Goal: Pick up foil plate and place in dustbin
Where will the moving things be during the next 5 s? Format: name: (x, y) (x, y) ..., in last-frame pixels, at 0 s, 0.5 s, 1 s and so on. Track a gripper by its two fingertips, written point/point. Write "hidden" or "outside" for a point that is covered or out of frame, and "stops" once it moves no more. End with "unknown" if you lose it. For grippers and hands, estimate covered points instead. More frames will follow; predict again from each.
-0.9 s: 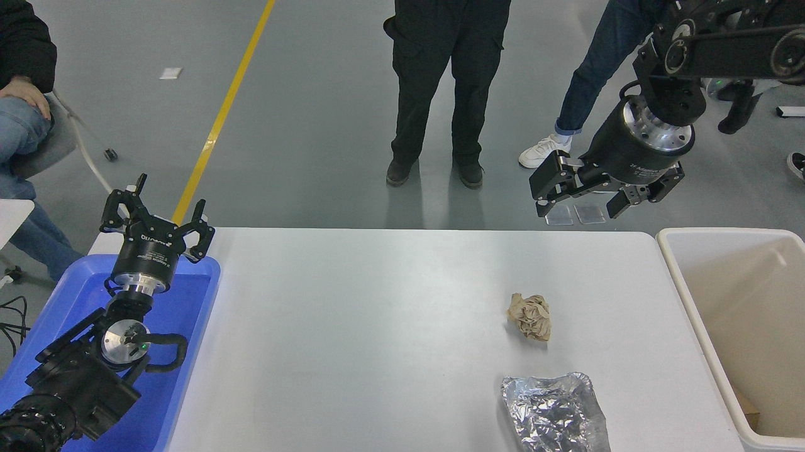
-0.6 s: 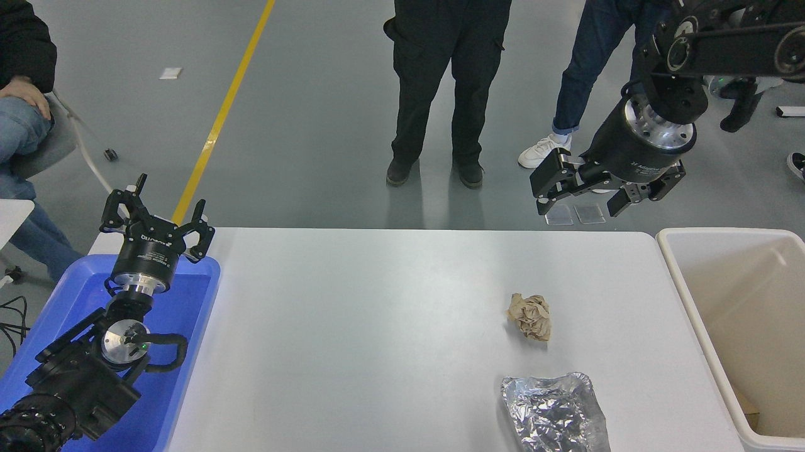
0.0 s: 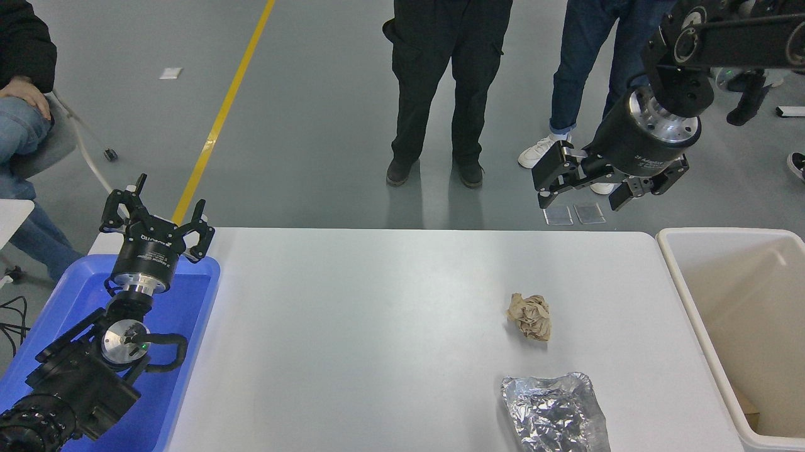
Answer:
crinkled foil plate: (556, 417) (556, 417) (556, 417) (556, 417) (556, 417) (556, 417) (556, 417) (556, 417) (563, 418) (570, 420) (575, 406)
robot's right gripper: (548, 200)/(614, 203) (546, 199)/(612, 202) (525, 224)/(588, 230) (517, 249)/(569, 257) (524, 297)/(572, 293) (513, 319)/(560, 312) (558, 371)/(607, 358) (584, 415)/(636, 404) (612, 425)/(616, 425) (608, 428)/(608, 428) (613, 407)/(613, 407)

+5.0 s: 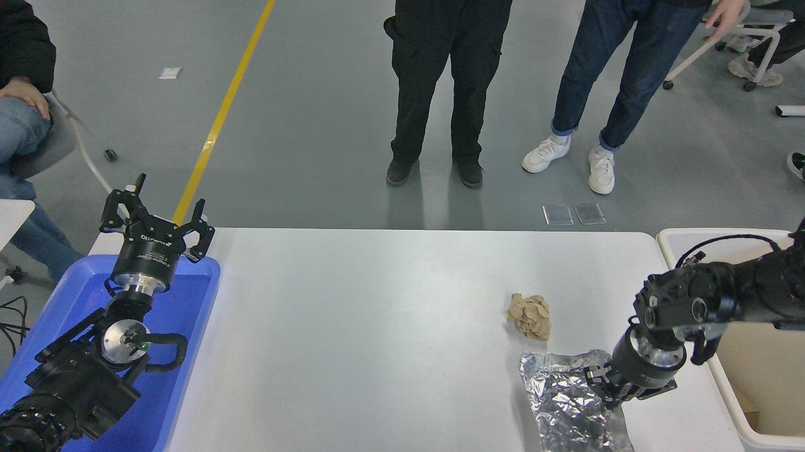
crinkled foil plate: (575, 407) (577, 393) (570, 284) (581, 256) (631, 232) (741, 232) (782, 253) (790, 288) (790, 299) (800, 377) hidden
robot's right gripper: (613, 408)/(613, 408) (613, 371)/(613, 371) (607, 266)/(607, 266) (611, 224)/(611, 224) (674, 213)/(674, 213) (804, 237)/(804, 237) outside outside outside outside outside

